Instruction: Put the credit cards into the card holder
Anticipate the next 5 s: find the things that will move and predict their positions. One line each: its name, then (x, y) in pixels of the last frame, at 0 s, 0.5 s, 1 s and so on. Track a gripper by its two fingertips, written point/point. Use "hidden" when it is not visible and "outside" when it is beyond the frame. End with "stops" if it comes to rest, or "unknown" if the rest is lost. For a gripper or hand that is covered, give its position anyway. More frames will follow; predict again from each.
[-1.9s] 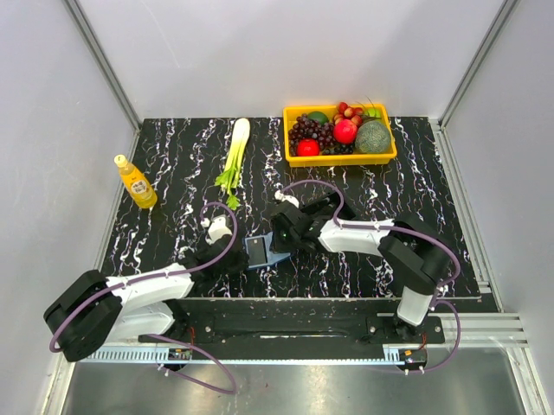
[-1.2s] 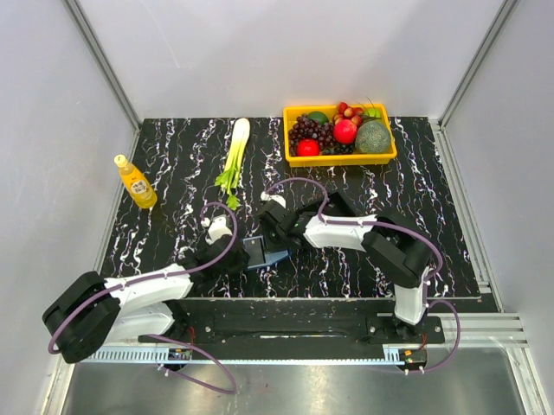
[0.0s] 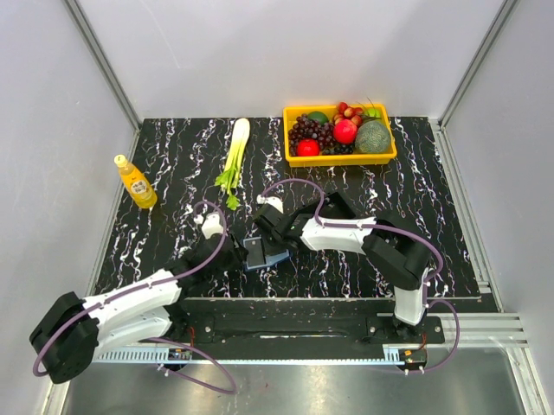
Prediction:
left gripper: (246, 258)/(242, 248) (256, 254)/(254, 246) (255, 257)/(252, 250) (255, 257)/(252, 250) (255, 256)/(253, 249) (258, 254)/(257, 247) (260, 251)/(262, 244) stops
right gripper: (267, 251)/(265, 245) (266, 252)/(264, 246) (267, 252)/(266, 246) (268, 252)/(267, 245) (274, 248)/(272, 241) (293, 240)/(288, 228) (312, 231)/(305, 215) (314, 232)/(304, 215) (315, 231)/(306, 214) (316, 230)/(307, 214) (318, 227)/(310, 213)

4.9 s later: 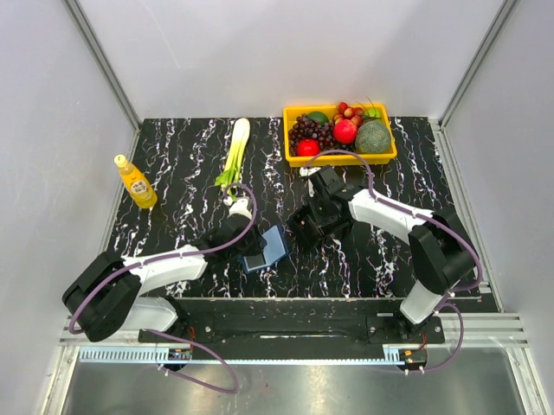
dark credit card: (309, 226) (309, 226) (309, 226) (308, 226) (303, 226) (301, 227) (299, 225) (288, 227) (284, 229) (285, 231) (282, 238)
left gripper: (262, 251)/(264, 244) (262, 249)/(264, 242) (262, 249)/(264, 242) (262, 248)/(263, 242) (261, 248)/(263, 242) (261, 248)/(263, 242) (261, 248)/(263, 242) (258, 248)/(260, 242) (253, 253)/(254, 247) (249, 259)/(250, 252) (248, 260)/(248, 254)
right gripper: (317, 228)/(308, 214) (323, 221)/(316, 208) (322, 222)/(315, 209) (312, 231)/(305, 217) (306, 233)/(298, 219) (303, 233)/(297, 220) (306, 229)/(302, 220) (298, 231)/(296, 224) (294, 234)/(292, 228) (294, 235)/(293, 229) (289, 240)/(288, 234)

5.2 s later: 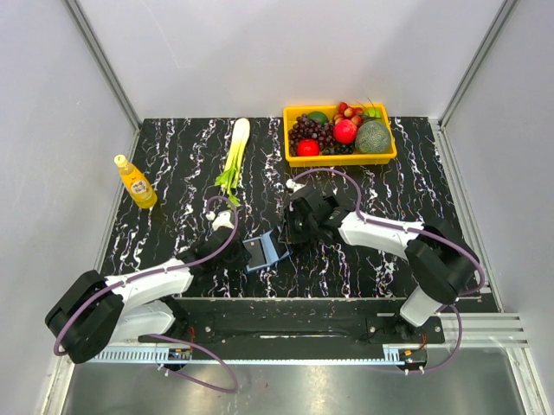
dark credit card: (280, 242) (280, 243) (286, 232) (280, 240) (284, 238) (290, 230) (290, 227) (289, 231) (285, 238) (283, 240) (276, 241)
right gripper: (286, 243)/(285, 237) (286, 243)/(285, 237) (293, 235)/(292, 229) (287, 241)/(286, 235) (291, 240)/(290, 234) (298, 233)/(296, 227) (299, 230)/(297, 224) (297, 234)/(296, 228) (293, 240)/(292, 234) (289, 242)/(288, 236) (283, 242)/(282, 236)

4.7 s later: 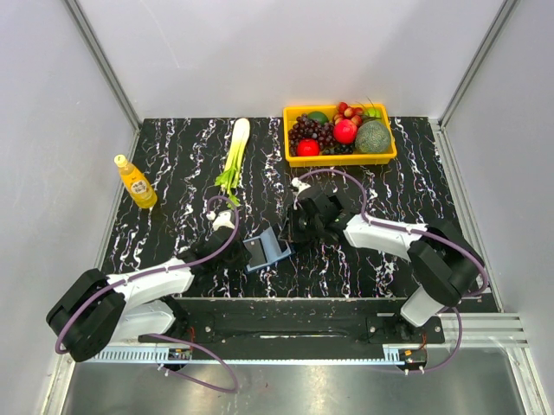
dark credit card: (282, 238) (274, 243) (267, 246) (269, 243) (271, 242) (269, 245) (267, 246) (267, 247) (266, 247) (265, 248) (261, 250)
left gripper: (249, 260)/(249, 254) (244, 258)/(244, 251) (240, 257)/(240, 249) (243, 261)/(243, 253) stops
right gripper: (289, 239)/(288, 233) (280, 243)/(279, 237) (273, 246)/(272, 240) (276, 242)/(275, 237) (278, 240)/(277, 235) (276, 243)/(275, 238) (275, 245)/(274, 240) (274, 246)/(273, 241) (273, 247)/(272, 241) (272, 247)/(271, 242) (268, 250)/(267, 244)

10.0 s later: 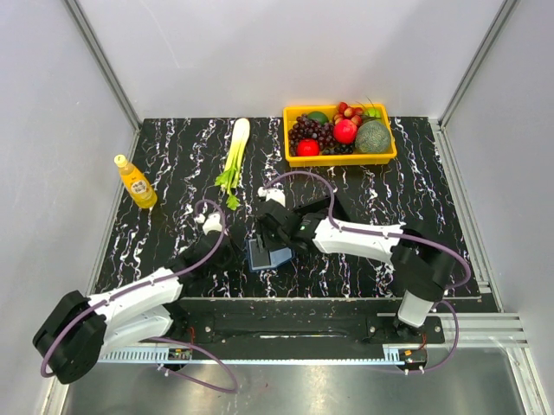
black card box: (315, 220) (315, 220) (315, 220) (315, 220) (314, 221) (313, 223) (312, 223) (311, 223) (307, 224) stops
left gripper: (242, 260)/(241, 252) (251, 254)/(252, 247) (257, 251)/(259, 243) (257, 252)/(260, 244) stops
right gripper: (263, 250)/(260, 239) (288, 237)/(284, 223) (304, 229)/(300, 213) (306, 228)/(301, 212) (306, 229)/(300, 212) (304, 227)/(300, 213) (302, 224)/(299, 212) stops

